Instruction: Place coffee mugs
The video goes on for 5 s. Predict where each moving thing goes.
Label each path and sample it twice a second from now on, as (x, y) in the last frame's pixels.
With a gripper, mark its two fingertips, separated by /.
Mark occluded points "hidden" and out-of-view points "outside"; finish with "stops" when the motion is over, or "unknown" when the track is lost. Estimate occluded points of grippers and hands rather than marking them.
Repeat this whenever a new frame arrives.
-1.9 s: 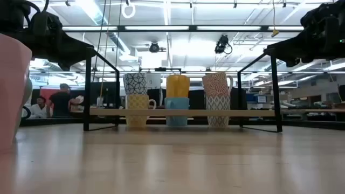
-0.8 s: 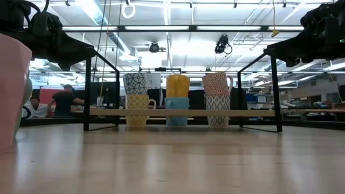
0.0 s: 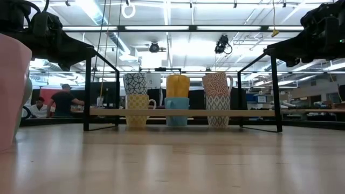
robot's right gripper: (266, 50)/(263, 53) (266, 49)/(263, 52) (268, 22)/(265, 27) (271, 10)/(270, 19) (255, 6)/(261, 17) (232, 18)/(241, 22) (212, 48)/(219, 51) (210, 65)/(215, 67) (214, 68)/(219, 71) (214, 68)/(219, 71) (212, 80)/(217, 83)

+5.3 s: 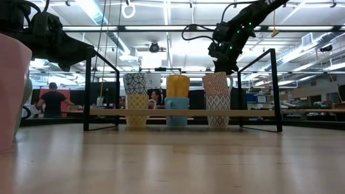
red and white patterned mug: (217, 87) (217, 87) (217, 85) (215, 69) (212, 39) (224, 50) (234, 65) (238, 73) (241, 81) (243, 85) (242, 85)
robot's right gripper: (213, 81)/(216, 82) (214, 81)/(215, 82) (215, 80)/(215, 81) (216, 61)/(217, 62) (208, 32)/(208, 33) (218, 45)/(218, 46) (226, 59)/(225, 60) (231, 73)/(230, 73) (232, 74)/(230, 75) (232, 74)/(229, 76) (233, 76)/(228, 78)

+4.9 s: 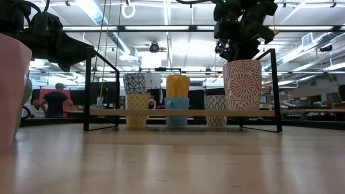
robot's right gripper: (233, 74)/(229, 77) (228, 70)/(225, 72) (209, 48)/(208, 47) (212, 54)/(213, 55) (214, 67)/(216, 68) (213, 66)/(215, 68) (209, 80)/(211, 81) (212, 91)/(213, 91) (212, 93)/(212, 94) (211, 92)/(211, 94) (209, 97)/(209, 98)

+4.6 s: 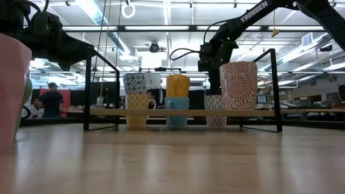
white diamond-patterned mug: (217, 111) (218, 111) (213, 111) (212, 111) (215, 107) (216, 94) (218, 81) (220, 85) (223, 89) stops
robot's right gripper: (210, 95)/(210, 96) (209, 97)/(209, 98) (210, 98)/(210, 98) (213, 101)/(213, 102) (211, 101)/(211, 101) (210, 81)/(209, 81) (210, 72)/(210, 73) (212, 72)/(211, 73) (217, 82)/(217, 83) stops

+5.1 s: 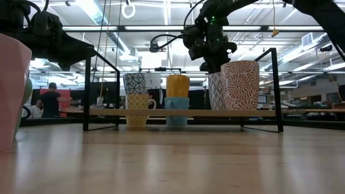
pale green mug: (4, 107) (4, 107) (4, 107) (4, 107) (4, 107) (4, 107) (4, 107) (6, 106) (8, 100) (31, 67) (88, 2)
robot's left gripper: (96, 54)/(94, 49) (96, 54)/(94, 49) (96, 54)/(94, 49) (94, 33)/(91, 26) (100, 22)/(96, 13) (46, 49)/(43, 37) (3, 68)/outside (3, 91)/outside (1, 93)/outside (5, 52)/(4, 51) outside
robot's right gripper: (219, 82)/(216, 85) (224, 81)/(220, 84) (218, 68)/(214, 71) (211, 41)/(208, 46) (206, 33)/(202, 39) (204, 33)/(200, 39) (204, 33)/(200, 39) (205, 33)/(201, 39) (206, 33)/(202, 39) (214, 33)/(209, 39) (226, 28)/(221, 35)

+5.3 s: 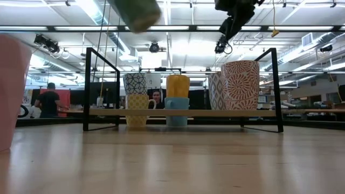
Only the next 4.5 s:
pale green mug: (135, 7) (172, 47) (188, 70) (194, 81) (196, 84) (198, 87) stops
robot's left gripper: (134, 7)/(133, 7) (178, 45)/(178, 45) (187, 70)/(187, 70) (192, 76)/(192, 75) (192, 78)/(192, 78) (194, 78)/(194, 77) (200, 75)/(200, 75) (206, 73)/(207, 72) (208, 64)/(209, 64) (191, 51)/(192, 48)
robot's right gripper: (232, 32)/(227, 38) (236, 39)/(232, 44) (232, 40)/(228, 44) stops

